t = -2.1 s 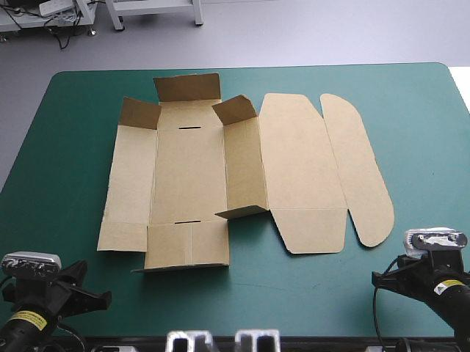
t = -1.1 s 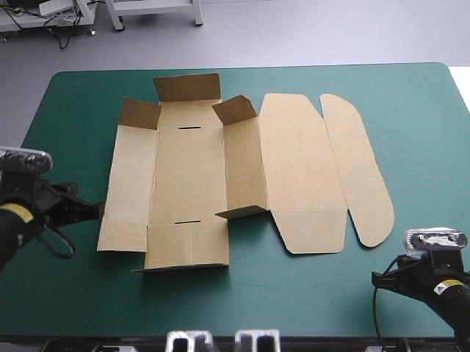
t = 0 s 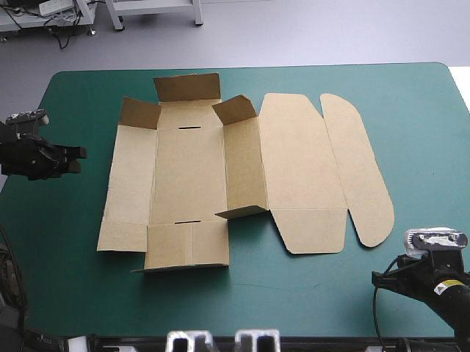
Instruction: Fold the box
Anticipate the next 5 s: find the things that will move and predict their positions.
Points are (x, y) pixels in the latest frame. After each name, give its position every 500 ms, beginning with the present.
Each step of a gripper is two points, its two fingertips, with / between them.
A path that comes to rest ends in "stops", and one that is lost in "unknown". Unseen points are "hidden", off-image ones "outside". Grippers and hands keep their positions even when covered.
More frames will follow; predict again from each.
brown cardboard box: (241, 175) (245, 174) (249, 174) (253, 173) (248, 165) (254, 210) (280, 223) (286, 229) (289, 234) stops
left gripper: (84, 153)/(79, 168) (107, 167)/(102, 177) (129, 181)/(124, 186) (150, 195)/(146, 195) (142, 171)/(138, 170) (163, 153)/(161, 150) (220, 132)/(219, 128) (233, 134)/(232, 130) (236, 139)/(236, 135) stops
right gripper: (373, 276)/(373, 282) (373, 276)/(373, 282) (373, 276)/(373, 282) (373, 276)/(373, 282) (372, 276)/(372, 282) (372, 277)/(372, 283) (372, 275)/(372, 281) (393, 223)/(415, 208) (395, 140)/(410, 132) (383, 115)/(388, 117) (369, 141)/(372, 144)

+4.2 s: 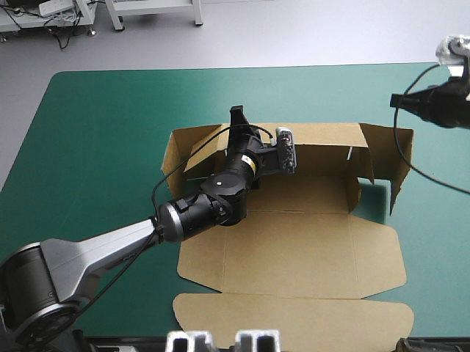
left gripper: (235, 142)/(235, 138) (237, 142)/(237, 138) (239, 142)/(239, 137) (241, 141)/(241, 137) (243, 140)/(243, 136) (243, 140)/(243, 136) (244, 140)/(244, 136) (244, 140)/(244, 136) (244, 141)/(244, 136) (253, 141)/(253, 131) (267, 134)/(268, 118)
right gripper: (391, 99)/(397, 101) (378, 125)/(381, 128) (364, 151)/(366, 155) (354, 175)/(356, 179) (357, 189)/(359, 193) (352, 187)/(354, 191) (346, 184)/(350, 189) (344, 177)/(347, 183) (346, 169)/(348, 176) stops

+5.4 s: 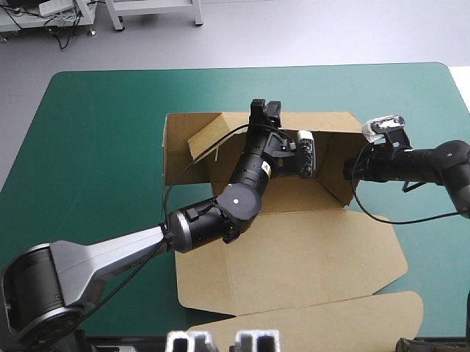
brown cardboard box: (288, 231) (289, 231) (289, 231) (265, 223) (264, 227) (263, 205) (264, 199) (264, 199) (264, 199) (266, 197) (277, 187)
left gripper: (274, 124)/(275, 106) (299, 148)/(298, 130) (152, 68)/(197, 75) (101, 129)/(107, 134) (91, 160)/(91, 165) (94, 161)/(94, 166) (94, 161)/(94, 166) (92, 159)/(92, 165) (91, 165)/(92, 170) (92, 164)/(94, 169) (98, 145)/(100, 150)
right gripper: (344, 169)/(346, 175) (345, 169)/(347, 175) (344, 167)/(345, 173) (320, 150)/(323, 154) (307, 154)/(313, 159) (308, 141)/(318, 145) (306, 119)/(324, 123) (314, 116)/(331, 120) (311, 126)/(327, 127) (314, 129)/(327, 129) (334, 110)/(346, 112)

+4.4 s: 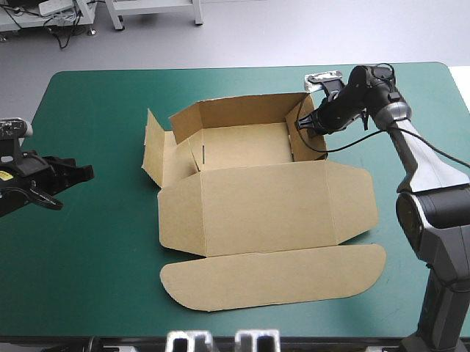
brown cardboard box: (264, 199) (275, 190) (286, 180) (293, 171) (284, 167) (276, 164) (268, 171) (261, 178) (254, 183) (240, 185) (225, 192)
left gripper: (90, 169)/(93, 174) (96, 149)/(99, 155) (102, 130)/(105, 135) (109, 114)/(112, 120) (120, 111)/(122, 117) (131, 107)/(132, 114) (140, 111)/(141, 118) (149, 115)/(150, 122) (155, 122)/(156, 129) (146, 133)/(147, 139) (132, 139)/(133, 144)
right gripper: (309, 133)/(323, 133) (329, 114)/(342, 116) (349, 95)/(360, 99) (365, 80)/(375, 85) (366, 78)/(377, 83) (366, 76)/(377, 82) (345, 80)/(355, 85) (323, 84)/(333, 88) (304, 87)/(313, 92) (281, 98)/(291, 101) (257, 111)/(267, 114)

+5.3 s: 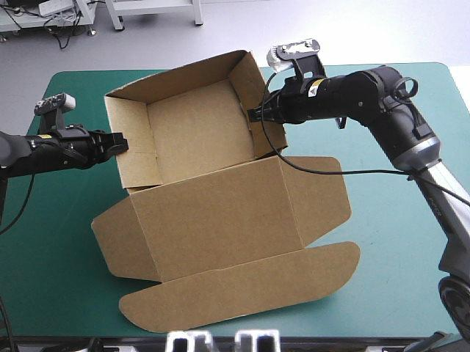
brown cardboard box: (222, 195) (224, 212) (225, 229) (227, 246) stops
left gripper: (126, 142)/(126, 147) (140, 152)/(137, 157) (155, 162)/(148, 167) (170, 172)/(159, 176) (176, 180)/(159, 181) (178, 161)/(159, 157) (166, 131)/(151, 117) (113, 157)/(98, 121) (71, 259)/(54, 199) (86, 296)/(69, 242) (99, 312)/(80, 262)
right gripper: (252, 115)/(262, 118) (260, 133)/(269, 135) (268, 150)/(275, 152) (275, 167)/(282, 169) (279, 163)/(292, 163) (277, 144)/(293, 143) (271, 126)/(289, 126) (272, 122)/(293, 125) (275, 150)/(295, 150) (274, 163)/(294, 161) (280, 167)/(289, 165)

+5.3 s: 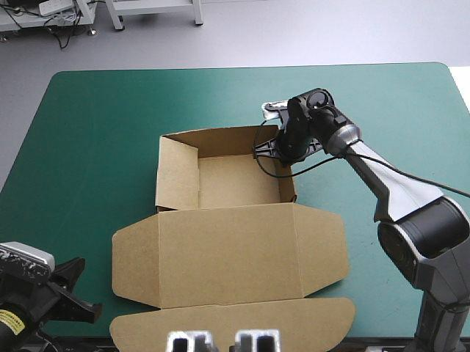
brown cardboard box: (231, 248) (274, 202) (366, 187) (390, 184) stops
left gripper: (100, 310)/(82, 260) (100, 310)/(82, 260) (100, 310)/(82, 260) (100, 310)/(83, 260) (106, 316)/(93, 263) (112, 317)/(101, 265) (118, 317)/(107, 267) (123, 317)/(112, 269) stops
right gripper: (283, 166)/(288, 165) (321, 119)/(326, 118) (436, 120)/(440, 121) (457, 132)/(469, 133) (440, 112)/(459, 118) (420, 154)/(435, 161) (398, 217)/(408, 224) (377, 279)/(381, 287) (372, 294)/(375, 301) stops

